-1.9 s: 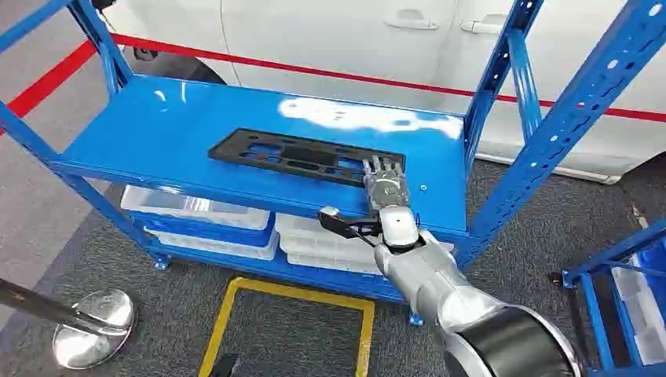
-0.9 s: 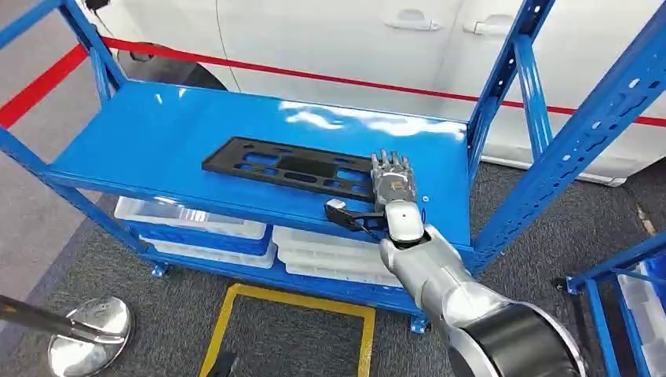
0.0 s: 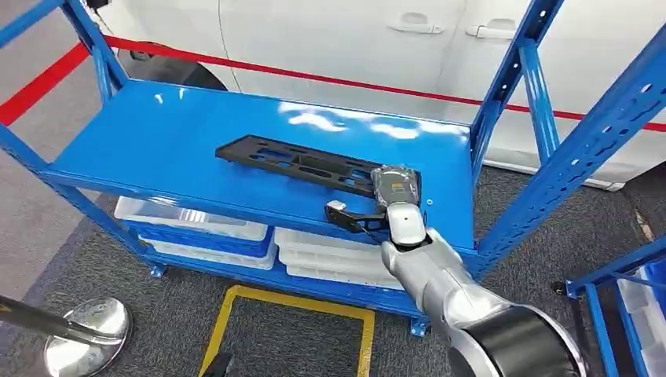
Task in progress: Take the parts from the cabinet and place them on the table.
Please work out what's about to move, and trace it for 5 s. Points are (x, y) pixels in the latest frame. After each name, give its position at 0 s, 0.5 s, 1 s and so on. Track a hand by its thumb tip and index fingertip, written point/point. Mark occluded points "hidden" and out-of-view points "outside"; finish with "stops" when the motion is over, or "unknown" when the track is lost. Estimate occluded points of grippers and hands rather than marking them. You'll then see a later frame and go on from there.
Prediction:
black plastic license plate holder: (318, 169) (329, 159) (329, 159) (341, 156) (353, 151) (365, 146) (376, 142) (369, 139) (366, 139) (363, 139) (356, 144)
right robot hand: (380, 187)/(377, 172) (384, 187)/(381, 171) (383, 187)/(380, 171) (396, 187)/(394, 170) (406, 182)/(404, 165) (415, 176)/(413, 159) (425, 171)/(423, 153) (419, 167)/(417, 149) (417, 167)/(415, 150) (414, 168)/(412, 151) (409, 171)/(407, 154)

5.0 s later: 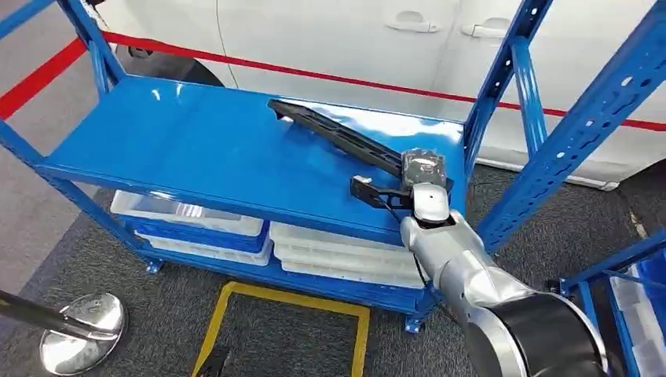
black plastic license plate holder: (356, 144) (360, 144) (357, 144) (360, 144) (360, 144) (354, 146) (355, 149) (349, 155) (357, 143) (365, 137) (373, 136)
right robot hand: (409, 171)/(407, 154) (412, 172)/(410, 155) (410, 171)/(408, 154) (412, 172)/(410, 155) (412, 174)/(410, 157) (408, 173)/(406, 156) (411, 177)/(409, 160) (410, 175)/(408, 158) (415, 167)/(413, 150) (421, 161)/(419, 145) (426, 158)/(425, 141)

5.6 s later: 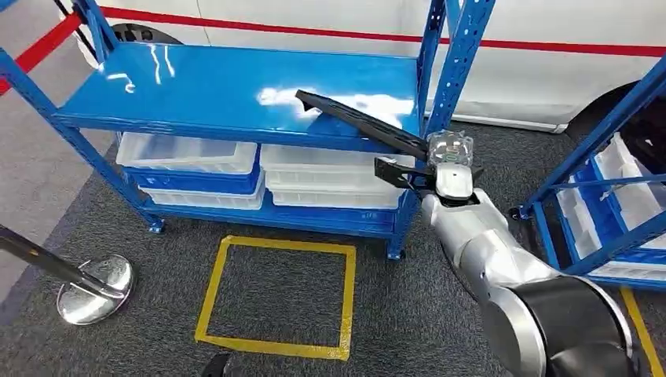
black plastic license plate holder: (382, 133) (387, 123) (402, 128) (402, 129) (402, 130) (395, 132) (366, 137) (346, 147) (349, 147) (351, 147) (356, 147)
right robot hand: (433, 153)/(432, 136) (442, 141)/(441, 124) (454, 146)/(453, 129) (455, 147)/(454, 131) (456, 149)/(455, 132) (447, 154)/(446, 138) (423, 156)/(420, 140) (403, 164)/(400, 147) (405, 164)/(402, 147) (407, 164)/(404, 148) (412, 165)/(409, 148)

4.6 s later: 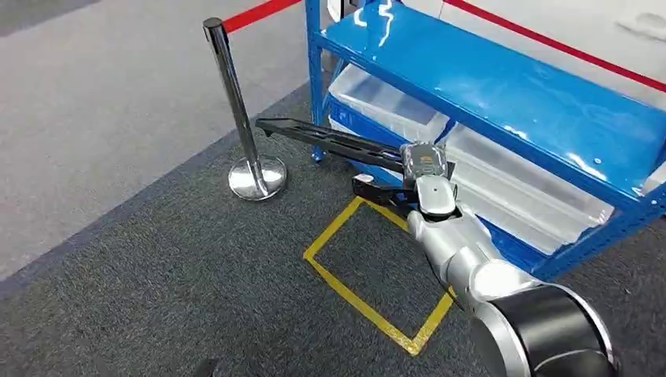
black plastic license plate holder: (352, 147) (357, 146) (361, 146) (366, 146) (370, 142) (372, 142) (368, 142) (375, 146) (368, 150) (372, 147) (374, 147)
right robot hand: (408, 165)/(405, 148) (413, 165)/(410, 148) (418, 165)/(415, 148) (423, 165)/(419, 148) (427, 163)/(424, 147) (429, 164)/(427, 148) (427, 166)/(425, 150) (433, 170)/(431, 153) stops

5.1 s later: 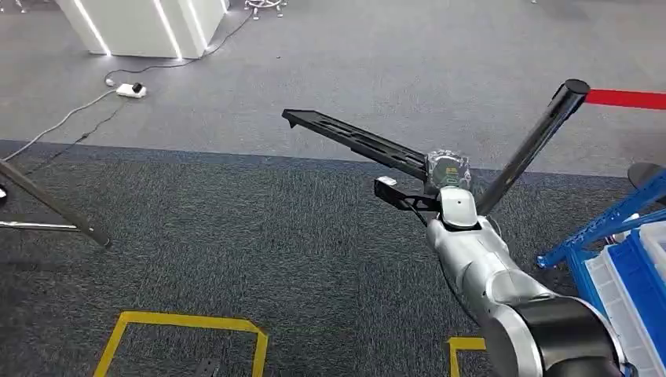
black plastic license plate holder: (375, 147) (376, 146) (384, 143) (392, 141) (399, 142) (405, 144) (401, 148) (401, 147) (403, 145) (407, 148) (410, 148)
right robot hand: (433, 172)/(431, 155) (434, 172)/(432, 155) (442, 171)/(440, 154) (449, 169)/(448, 153) (456, 169)/(455, 153) (461, 170)/(460, 153) (460, 172)/(458, 156) (460, 171)/(458, 154) (462, 169)/(460, 152) (464, 171)/(463, 154) (467, 172)/(466, 156)

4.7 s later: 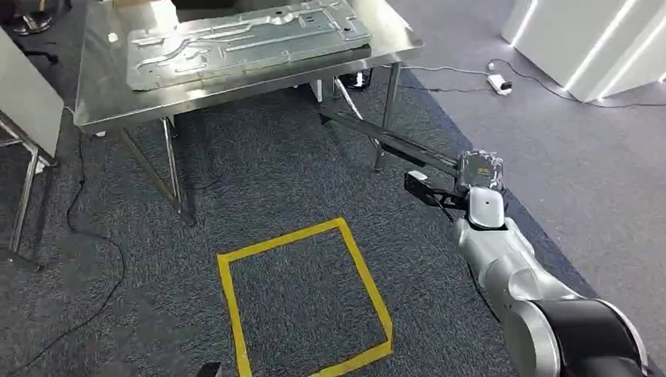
black plastic license plate holder: (408, 149) (411, 148) (410, 148) (407, 149) (410, 147) (413, 149) (419, 142) (423, 145) (445, 121) (458, 122) (460, 107)
right robot hand: (465, 172)/(464, 155) (468, 172)/(467, 156) (468, 173)/(467, 157) (466, 173)/(465, 157) (470, 172)/(468, 156) (471, 175)/(471, 158) (477, 174)/(477, 157) (482, 177)/(483, 160) (501, 155)/(502, 139) (513, 150)/(515, 133) (521, 133)/(522, 116)
human hand: outside outside outside (46, 257)/(53, 259) (85, 228)/(93, 231) (104, 217)/(112, 219) (88, 226)/(96, 228) (78, 233)/(86, 235) (68, 249)/(76, 251) (60, 249)/(69, 251) (58, 253)/(66, 255)

